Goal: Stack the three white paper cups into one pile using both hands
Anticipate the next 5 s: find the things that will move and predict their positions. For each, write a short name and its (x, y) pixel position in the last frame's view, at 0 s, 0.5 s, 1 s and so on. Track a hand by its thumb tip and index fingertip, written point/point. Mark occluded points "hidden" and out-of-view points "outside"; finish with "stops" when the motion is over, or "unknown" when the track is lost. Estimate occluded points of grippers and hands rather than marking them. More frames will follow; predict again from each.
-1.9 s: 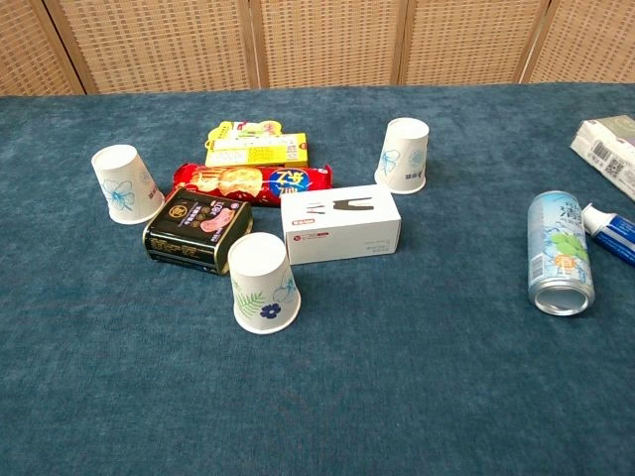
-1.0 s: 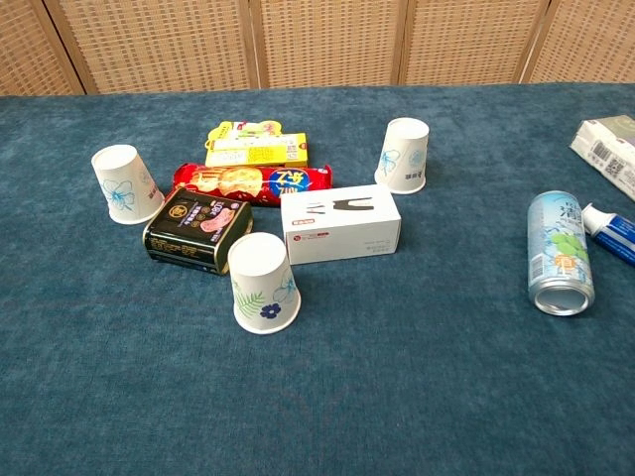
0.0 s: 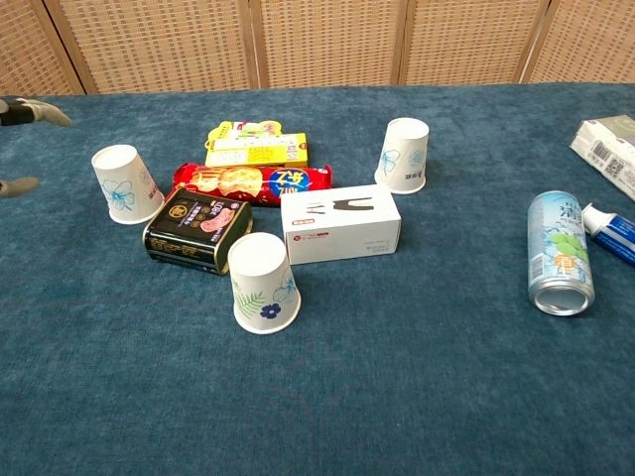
white paper cup with blue flower print: (127, 184) (127, 184) (127, 187) (112, 181) (101, 151) (162, 157) (231, 201) (255, 225) (262, 252) (255, 269) (249, 272)
left robot hand: (37, 181)/(70, 124) (105, 195)/(137, 141) (133, 194)/(166, 150) (121, 183)/(148, 155) (107, 149)/(141, 118) (162, 155)/(215, 121) (230, 203)/(282, 168) (255, 229)/(308, 196) (252, 245)/(321, 193) (193, 221)/(264, 155) (88, 169)/(154, 94)

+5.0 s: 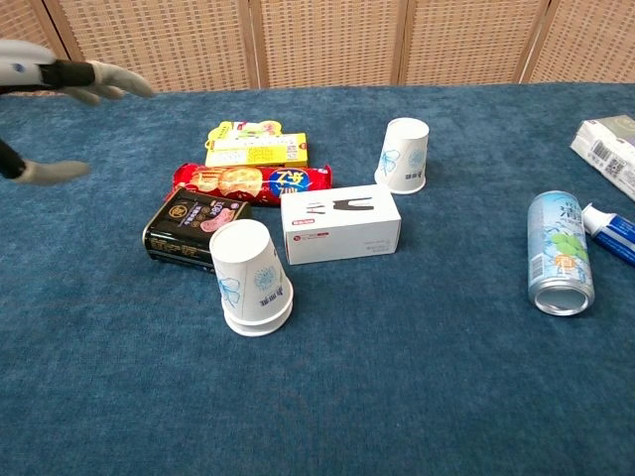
white paper cup with blue flower print: (403, 156) (403, 156) (403, 156) (403, 156) (403, 156) (403, 156) (403, 155) (404, 154) (413, 137) (423, 138) (421, 168)
left robot hand: (88, 169)/(154, 94) (0, 157)/(52, 76) outside outside outside outside outside outside outside outside outside
right robot hand: outside outside (561, 158)/(508, 58) (481, 161)/(434, 80) (439, 162)/(397, 92) (402, 172)/(362, 112) (402, 170)/(374, 137) (399, 165)/(382, 143) (408, 146)/(390, 128) (420, 148)/(396, 128) (416, 181)/(383, 158)

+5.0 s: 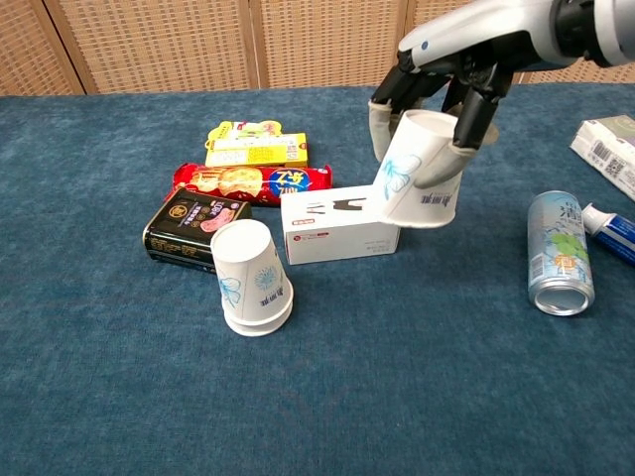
white paper cup with blue flower print: (421, 171) (361, 204) (325, 197) (291, 181) (271, 188) (255, 204) (252, 232) (249, 258) (248, 267) stops
right robot hand: (416, 183)/(382, 161) (360, 218)/(324, 191) (321, 211)/(288, 185) (286, 199)/(252, 167) (267, 207)/(230, 174) (252, 224)/(215, 190) (244, 238)/(201, 199) (249, 235)/(197, 186) (292, 187)/(237, 133) (436, 66)/(385, 17) outside

